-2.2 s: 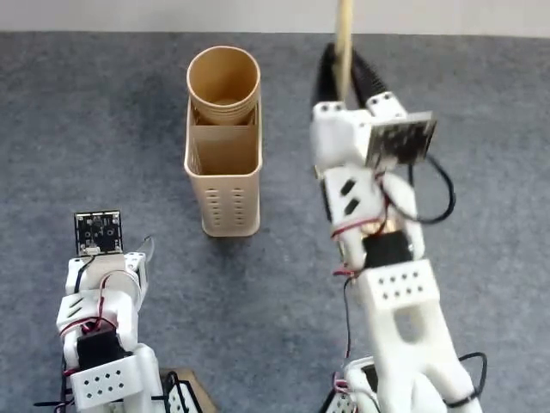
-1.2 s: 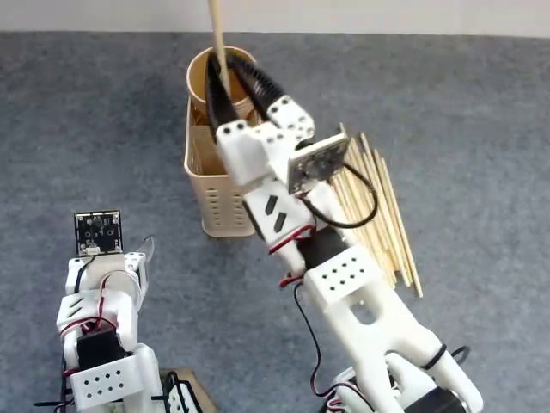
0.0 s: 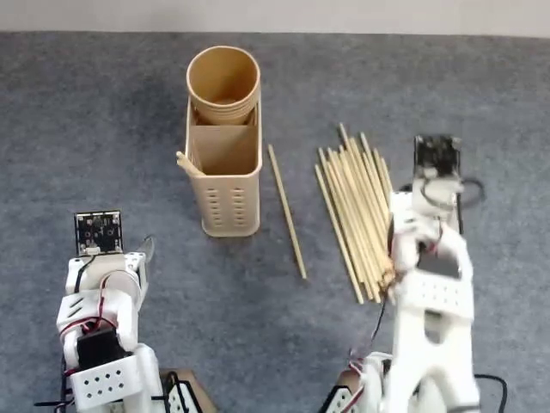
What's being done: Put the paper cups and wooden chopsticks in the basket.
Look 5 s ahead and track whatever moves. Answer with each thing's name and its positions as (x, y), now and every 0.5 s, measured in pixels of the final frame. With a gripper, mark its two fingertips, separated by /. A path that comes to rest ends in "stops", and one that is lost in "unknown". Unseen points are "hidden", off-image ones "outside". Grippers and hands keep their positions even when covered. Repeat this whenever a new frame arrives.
wooden chopstick: (401, 226) (401, 226) (401, 219) (398, 193) (336, 170) (274, 147) (249, 140) (249, 143) (249, 147) stops
wooden chopstick: (393, 217) (393, 217) (397, 212) (396, 187) (334, 170) (272, 152) (247, 146) (247, 150) (247, 153) stops
wooden chopstick: (364, 191) (364, 191) (364, 191) (364, 191) (364, 191) (364, 191) (364, 190) (364, 189) (364, 187) (361, 148) (354, 82)
wooden chopstick: (382, 201) (382, 202) (382, 202) (382, 202) (382, 202) (382, 202) (381, 201) (378, 199) (376, 197) (364, 159) (347, 96)
wooden chopstick: (383, 220) (383, 220) (383, 220) (383, 220) (383, 220) (383, 220) (383, 219) (382, 217) (381, 216) (373, 175) (361, 109)
wooden chopstick: (372, 206) (372, 206) (372, 206) (372, 206) (372, 206) (372, 206) (371, 205) (368, 202) (366, 199) (348, 195) (319, 191)
wooden chopstick: (375, 219) (375, 219) (375, 219) (375, 219) (375, 219) (375, 219) (375, 219) (376, 217) (376, 216) (369, 221) (358, 231)
right gripper: (404, 189)/(447, 189) (386, 210)/(411, 208) (391, 200)/(405, 199) (398, 170)/(413, 169) (331, 139)/(356, 134) (265, 107)/(299, 98) (265, 117)/(299, 108) (309, 154)/(335, 148) (352, 192)/(372, 187) (363, 174)/(380, 171) (352, 119)/(368, 117)

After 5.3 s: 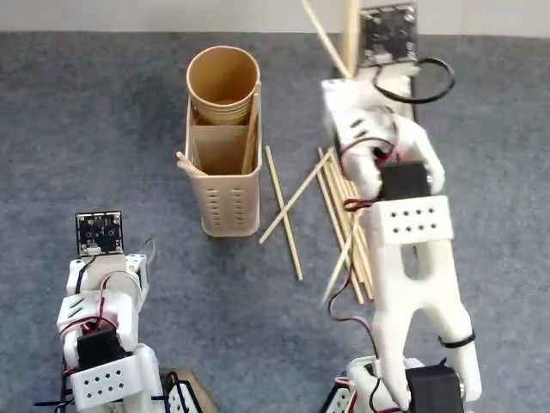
wooden chopstick: (351, 43) (268, 32) (214, 75) (216, 127) (225, 142) (226, 143) (226, 143) (226, 143) (227, 143) stops
wooden chopstick: (337, 59) (260, 49) (200, 95) (188, 98) (285, 98) (299, 126) (310, 197) (325, 245) (327, 253) stops
wooden chopstick: (353, 69) (272, 49) (218, 88) (211, 140) (214, 154) stops
wooden chopstick: (351, 237) (362, 264) stops
left gripper: (108, 251)/(153, 239) (108, 251)/(153, 239) (108, 251)/(153, 239) (108, 251)/(153, 239) (108, 251)/(153, 239) (108, 251)/(153, 239) (108, 251)/(154, 239) (80, 189)/(138, 184) (90, 153)/(145, 146) (112, 127)/(159, 116) (133, 101)/(173, 86)
right gripper: (345, 86)/(361, 84) (259, 55)/(277, 52) (217, 114)/(235, 110) (212, 127)/(259, 102) (300, 125)/(356, 104) (329, 154)/(382, 137) (327, 222)/(372, 206) (339, 247)/(380, 234) (342, 255)/(381, 242) (341, 261)/(380, 250) (340, 267)/(378, 257)

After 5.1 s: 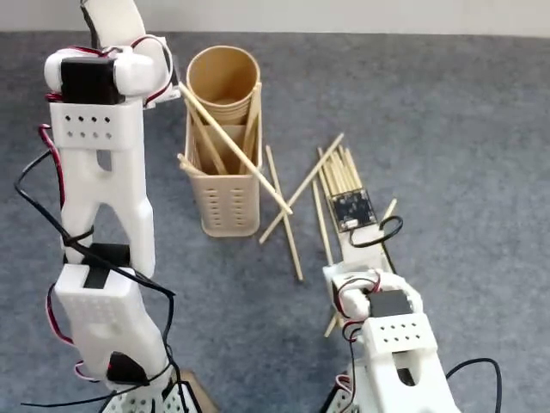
wooden chopstick: (231, 143) (232, 143) (235, 142) (250, 140) (253, 139) (253, 139) (253, 139) (253, 139) (264, 106) (279, 64) (256, 96)
left gripper: (137, 96)/(175, 80) (146, 96)/(180, 82) (150, 93)/(177, 80) (148, 105)/(176, 91) (53, 120)/(93, 105) (82, 219)/(122, 215) (101, 271)/(140, 268) stops
right gripper: (340, 268)/(378, 258) (340, 268)/(378, 258) (340, 268)/(378, 258) (340, 268)/(378, 258) (382, 239)/(421, 239) (356, 126)/(383, 119) (251, 159)/(279, 129) (265, 157)/(283, 133) (271, 124)/(286, 108) (275, 83)/(289, 76) (257, 107)/(276, 100)

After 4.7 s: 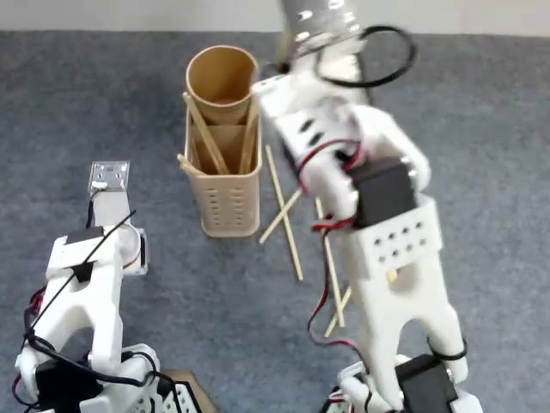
wooden chopstick: (208, 186) (221, 184) (218, 184) (212, 188) stops
wooden chopstick: (210, 189) (221, 188) (217, 189) (212, 191) stops
wooden chopstick: (249, 148) (261, 148) (256, 148) (250, 148) stops
wooden chopstick: (284, 47) (237, 128) (222, 153) (216, 156) stops
wooden chopstick: (361, 268) (361, 268) (361, 268) (361, 268) (357, 248) (355, 226) (360, 219) (354, 219) stops
wooden chopstick: (365, 217) (365, 217) (365, 217) (365, 217) (362, 186) (362, 139) (373, 99) (367, 200) (373, 203) (377, 203) (380, 203)
wooden chopstick: (372, 219) (372, 219) (372, 219) (372, 219) (368, 200) (366, 162) (370, 110) (362, 199) (366, 197) (370, 199) (373, 201)
right gripper: (277, 67)/(290, 64) (244, 133)/(267, 124) (314, 131)/(358, 124) (344, 201)/(382, 196) (351, 198)/(375, 195) (358, 163)/(371, 162) (368, 132)/(382, 129) (353, 211)/(373, 204) (354, 207)/(368, 202) (354, 206)/(374, 200) (350, 209)/(370, 202)

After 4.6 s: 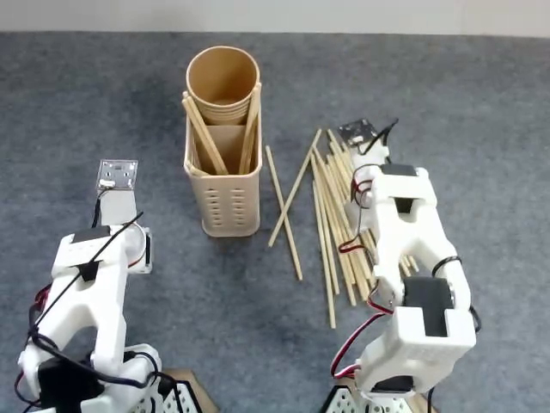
wooden chopstick: (354, 219) (354, 219) (354, 215) (345, 196) (326, 186) (305, 188) (305, 188) (305, 188) (305, 188) (305, 188) (301, 176)
wooden chopstick: (371, 200) (374, 201) (385, 216) stops
wooden chopstick: (359, 219) (359, 219) (356, 205) (345, 104) (308, 33) (252, 52) (230, 142) (223, 157) stops
wooden chopstick: (354, 222) (354, 222) (357, 205) (344, 104) (306, 33) (249, 52) (228, 145) (213, 161) stops
right gripper: (354, 206)/(376, 200) (349, 210)/(368, 202) (350, 202)/(362, 198) (336, 111)/(351, 107) (299, 44)/(315, 41) (241, 60)/(257, 60) (240, 125)/(283, 108) (317, 103)/(373, 89) (280, 202)/(327, 181) (275, 194)/(320, 169) (282, 168)/(296, 161)

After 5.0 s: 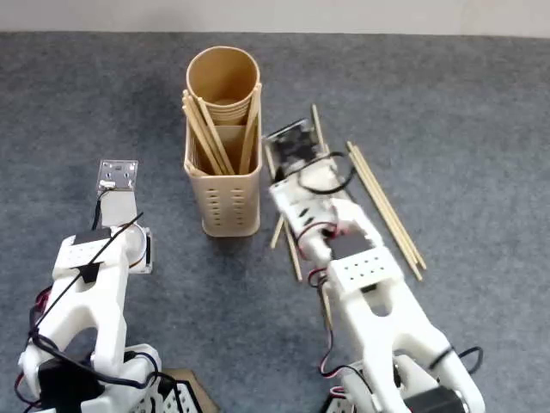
wooden chopstick: (301, 176) (289, 85) (271, 51) (243, 105) (214, 158) (209, 169) stops
wooden chopstick: (386, 206) hidden hidden hidden (386, 206) (386, 206) (390, 194) (331, 90) (245, 41) (219, 78) (215, 137)
wooden chopstick: (385, 216) hidden hidden hidden (385, 216) (385, 215) (390, 202) (334, 167) (298, 162) (304, 163) (304, 163)
right gripper: (282, 168)/(296, 161) (276, 74)/(291, 74) (288, 42)/(306, 43) (328, 103)/(353, 98) (368, 164)/(399, 153) (377, 188)/(401, 178) (384, 189)/(399, 183) (329, 101)/(342, 96) (241, 53)/(256, 51) (218, 94)/(240, 87) (258, 117)/(295, 96)

